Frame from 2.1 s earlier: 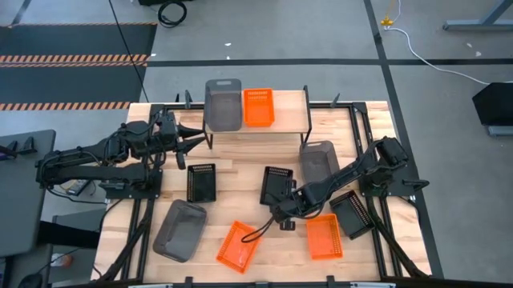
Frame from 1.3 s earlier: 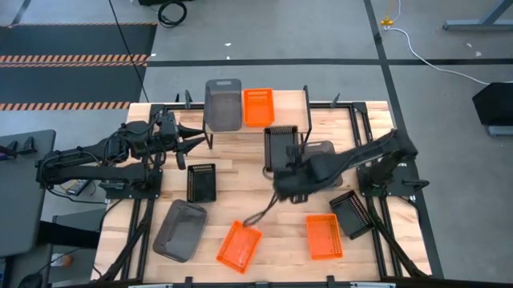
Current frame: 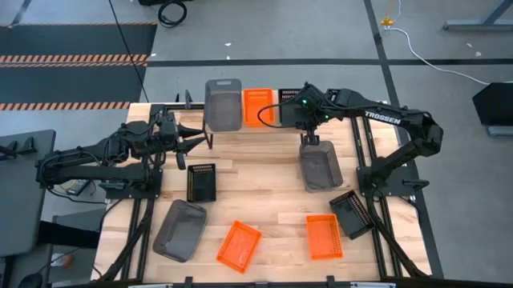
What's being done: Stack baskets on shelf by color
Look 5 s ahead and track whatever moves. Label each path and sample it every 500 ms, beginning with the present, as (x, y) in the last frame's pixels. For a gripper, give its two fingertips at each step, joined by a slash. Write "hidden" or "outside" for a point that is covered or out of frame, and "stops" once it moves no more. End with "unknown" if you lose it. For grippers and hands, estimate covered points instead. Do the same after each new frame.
gray plastic basket: (321, 166) (321, 166) (321, 166) (321, 166) (321, 166) (321, 166) (321, 166) (320, 167) (311, 169) (273, 165) (253, 131)
robot's right gripper: (296, 126)/(296, 126) (293, 125)/(293, 125) (292, 126)/(292, 122) (295, 126)/(295, 120) (309, 153)/(309, 147) (324, 182)/(324, 176) (330, 192)/(330, 186) (330, 192)/(330, 186) (312, 197)/(312, 196) (283, 193)/(283, 193) (267, 157)/(267, 157)

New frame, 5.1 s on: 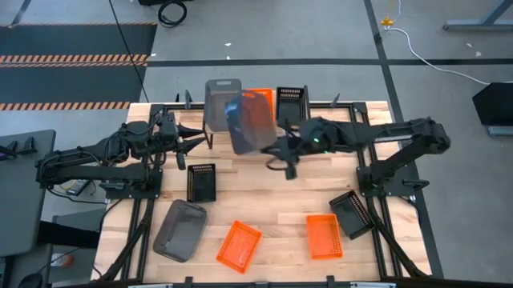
gray plastic basket: (250, 122) (220, 90) (219, 89) (224, 87) (223, 95) (223, 96) (224, 96) (226, 94) (232, 89) (235, 88) (232, 92)
robot's right gripper: (261, 152)/(261, 152) (228, 119)/(228, 119) (223, 110)/(223, 110) (226, 109)/(226, 108) (226, 114)/(227, 107) (234, 120)/(235, 112) (240, 121)/(240, 113) (239, 118)/(239, 117) (240, 109)/(240, 108) (248, 115)/(248, 114) (248, 114)/(248, 110)

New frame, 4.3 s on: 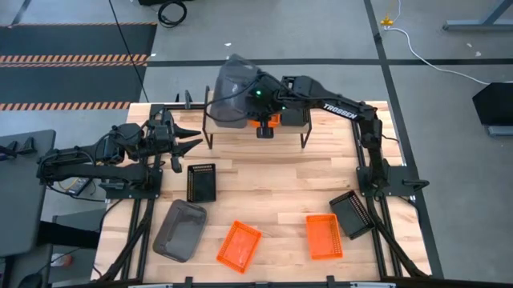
gray plastic basket: (236, 86) (233, 90) (231, 94) (229, 94) (228, 92) (226, 89) (227, 90) (228, 90) (228, 90) (228, 89) (229, 86)
gray plastic basket: (230, 102) (230, 102) (230, 102) (229, 100) (228, 97) (227, 94) (227, 94) (228, 94) (228, 94) (228, 93) (229, 90)
robot's left gripper: (202, 133)/(203, 139) (201, 132)/(203, 139) (201, 132)/(203, 139) (201, 132)/(203, 139) (202, 133)/(203, 140) (202, 133)/(203, 140) (202, 129)/(204, 136) (215, 123)/(218, 129) (213, 107)/(217, 114) (224, 99)/(226, 110) (220, 104)/(221, 116)
robot's right gripper: (249, 116)/(249, 116) (248, 115)/(248, 113) (244, 113)/(244, 104) (235, 126)/(235, 117) (230, 118)/(230, 107) (230, 106)/(232, 95) (235, 113)/(237, 103) (267, 113)/(268, 104) (295, 119)/(297, 110) (321, 137)/(323, 129) (325, 155)/(326, 147)

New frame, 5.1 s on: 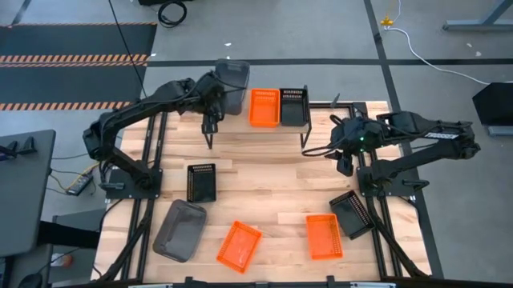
gray plastic basket: (229, 86) (228, 86) (227, 86) (226, 98) (226, 100) (223, 101) (218, 100) stops
gray plastic basket: (229, 90) (228, 90) (227, 90) (226, 102) (226, 103) (223, 104) (219, 103) stops
robot's left gripper: (220, 105)/(220, 116) (219, 94)/(220, 106) (214, 102)/(215, 112) (216, 116)/(216, 124) (217, 118)/(218, 127) (218, 123)/(218, 125) (217, 122)/(217, 125) (217, 122)/(217, 126) (211, 120)/(211, 125) (222, 173)/(221, 179) (224, 192)/(223, 197)
robot's right gripper: (324, 157)/(326, 149) (322, 158)/(323, 150) (322, 159)/(323, 151) (323, 159)/(323, 151) (322, 159)/(322, 150) (322, 159)/(322, 150) (322, 159)/(322, 150) (322, 159)/(322, 150) (322, 163)/(322, 155) (319, 171)/(318, 163) (332, 195)/(333, 188)

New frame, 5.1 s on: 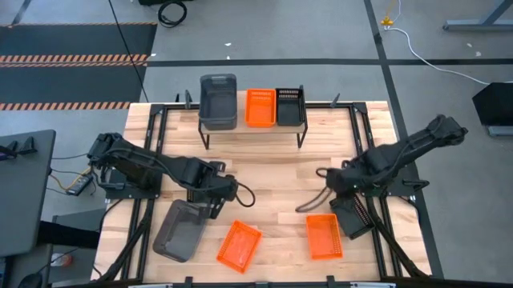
black slotted basket: (352, 214) (352, 214) (352, 214) (343, 204) (320, 179) (318, 176) (322, 176) (325, 176) (312, 165) (287, 118) (290, 91)
robot's right gripper: (337, 201)/(338, 192) (341, 202)/(341, 190) (343, 202)/(342, 191) (334, 190)/(336, 180) (303, 161)/(308, 151) (333, 193)/(332, 181) (330, 197)/(327, 186) (325, 200)/(325, 199) (312, 190)/(312, 189) (285, 142)/(285, 141) (280, 107)/(280, 106)

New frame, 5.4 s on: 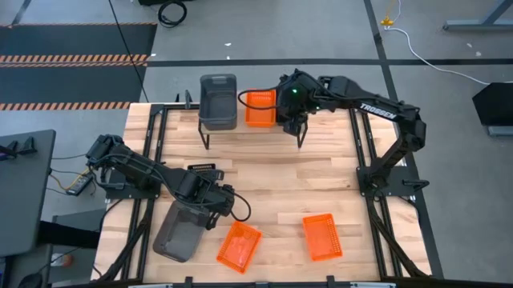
orange slotted basket: (239, 246) (239, 246) (239, 246) (239, 246) (239, 246) (239, 246) (239, 246) (239, 245) (239, 243) (244, 225) (264, 168)
robot's left gripper: (222, 199)/(221, 203) (222, 199)/(221, 203) (222, 199)/(221, 203) (222, 199)/(221, 203) (212, 201)/(211, 207) (210, 204)/(209, 213) (222, 235)/(218, 245) (226, 257)/(221, 267) (226, 259)/(222, 269) (236, 250)/(236, 251) (260, 196)/(260, 196)
robot's right gripper: (282, 113)/(283, 112) (284, 112)/(285, 110) (283, 115)/(285, 108) (294, 116)/(296, 108) (298, 145)/(299, 137) (309, 167)/(309, 159) (320, 185)/(321, 177) (325, 199)/(327, 192) (325, 207)/(327, 200) (326, 212)/(327, 204) (322, 210)/(323, 202)

